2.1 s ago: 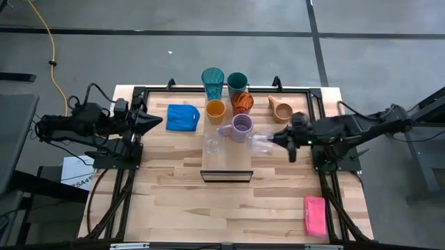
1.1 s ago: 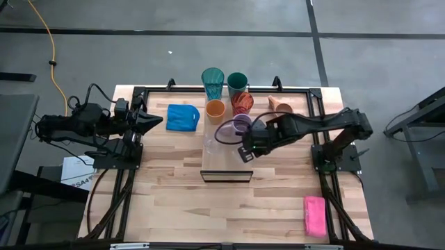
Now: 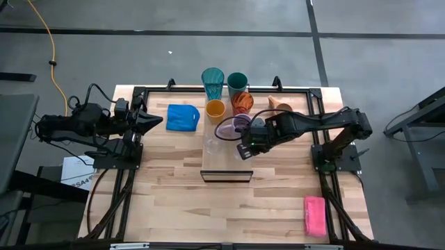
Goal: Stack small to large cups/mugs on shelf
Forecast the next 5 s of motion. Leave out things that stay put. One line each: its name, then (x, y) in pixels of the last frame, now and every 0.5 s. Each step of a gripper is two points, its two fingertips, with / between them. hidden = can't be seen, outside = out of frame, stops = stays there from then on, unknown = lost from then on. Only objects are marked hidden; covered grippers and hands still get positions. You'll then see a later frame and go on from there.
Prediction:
robot's left gripper: (164, 120)/(164, 120) (164, 120)/(164, 120) (164, 120)/(164, 120) (164, 120)/(164, 120) (164, 120)/(164, 120) (164, 120)/(164, 120) (174, 128)/(174, 128) (197, 166)/(197, 166) (215, 162)/(215, 162) (214, 154)/(214, 154) (212, 148)/(212, 148)
robot's right gripper: (251, 150)/(254, 148) (244, 147)/(249, 145) (244, 144)/(249, 142) (244, 143)/(249, 141) (248, 139)/(253, 137) (255, 134)/(259, 131) (257, 134)/(258, 132) (285, 122)/(285, 122) stops

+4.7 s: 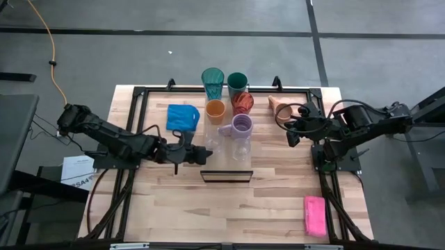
small clear mug: (213, 142) (211, 137) (209, 133) stops
small orange cup: (216, 111) (216, 110) (216, 109) (216, 109) (216, 109) (216, 109) (216, 109) (216, 109) (205, 108) (190, 126) hidden
red translucent tumbler: (242, 104) (242, 104) (242, 104) (242, 104) (242, 104) (242, 104) (242, 104) (242, 104) (228, 108) stops
robot's left gripper: (213, 153)/(213, 153) (211, 148)/(211, 148) (211, 142)/(211, 142) (206, 149)/(206, 149) (170, 124)/(170, 124) (166, 123)/(166, 123) (173, 120)/(173, 120) (180, 109)/(180, 109) (176, 107)/(176, 107) (176, 105)/(176, 105) (176, 103)/(176, 103)
robot's right gripper: (284, 124)/(284, 124) (284, 124)/(284, 124) (284, 124)/(284, 124) (283, 126)/(283, 126) (277, 127)/(277, 127) (275, 129)/(275, 129) (278, 122)/(278, 122) (282, 121)/(287, 113) (281, 123)/(284, 113) (283, 122)/(285, 112) (285, 122)/(287, 112)

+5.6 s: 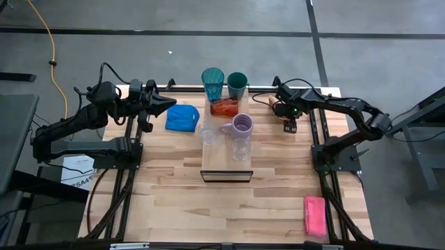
small orange cup: hidden hidden (248, 110) (247, 115) (247, 124) (246, 128) (247, 125) (247, 121) (248, 115) stops
wooden cup with handle: (280, 109) (287, 104) (294, 97) (294, 93) (277, 111) (275, 112) (265, 156) (255, 199) (243, 210) hidden hidden
robot's left gripper: (176, 101)/(176, 101) (176, 101)/(176, 101) (176, 101)/(176, 101) (176, 102)/(176, 102) (173, 111)/(173, 111) stops
robot's right gripper: (286, 124)/(287, 114) (292, 121)/(292, 120) (298, 112)/(298, 111) (289, 105)/(289, 105) (278, 130)/(278, 130) (277, 131)/(277, 131) (267, 188)/(267, 188) (256, 228)/(256, 228) (239, 230)/(239, 230) (230, 221)/(230, 221) (222, 219)/(223, 218)

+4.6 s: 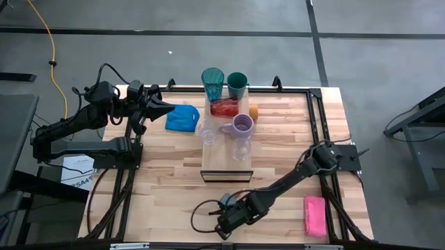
small orange cup: (248, 112) (248, 116) (248, 121) (248, 124) (248, 125) (248, 123) (248, 119) stops
robot's left gripper: (174, 108)/(174, 108) (174, 108)/(174, 108) (174, 108)/(174, 108) (174, 108)/(174, 108) (174, 108)/(174, 108) (175, 106)/(175, 106) (177, 108)/(177, 108) (173, 106)/(172, 113) (166, 103)/(164, 112) (177, 115)/(175, 123) (180, 171)/(181, 180)
robot's right gripper: (227, 222)/(227, 222) (222, 219)/(223, 217) (218, 220)/(222, 215) (250, 220)/(253, 213) (288, 218)/(292, 213) (286, 138)/(286, 134) (296, 120)/(296, 114) (287, 121)/(289, 115) (281, 123)/(281, 123) stops

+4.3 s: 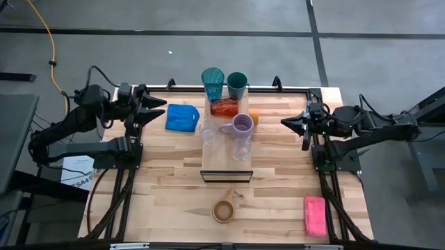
wooden cup with handle: (224, 208) (224, 208) (224, 208) (224, 208) (224, 208) (224, 208) (225, 209) (222, 220) (217, 205) (212, 170) (210, 160)
robot's left gripper: (167, 103)/(166, 111) (181, 145)/(181, 154) (191, 200)/(196, 207) (206, 208)/(213, 213) (210, 207)/(218, 211) (211, 207)/(218, 211) (214, 209)/(215, 209) (214, 211)/(214, 212) (199, 198)/(199, 198) (199, 158)/(199, 158) (201, 146)/(201, 146)

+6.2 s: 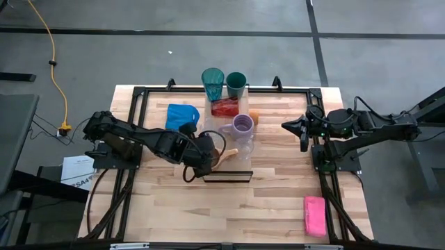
robot's left gripper: (207, 147)/(207, 147) (208, 146)/(208, 148) (208, 146)/(209, 149) (209, 144)/(212, 151) (216, 139)/(217, 144) (202, 115)/(202, 115) (198, 101)/(198, 101) stops
robot's right gripper: (281, 125)/(281, 125) (281, 125)/(281, 125) (281, 125)/(281, 125) (281, 125)/(281, 125) (281, 126)/(281, 126) (272, 118)/(272, 118) (249, 106)/(250, 106) (236, 103)/(244, 102) (230, 104)/(236, 104) (231, 104)/(234, 104) (230, 107)/(231, 107)

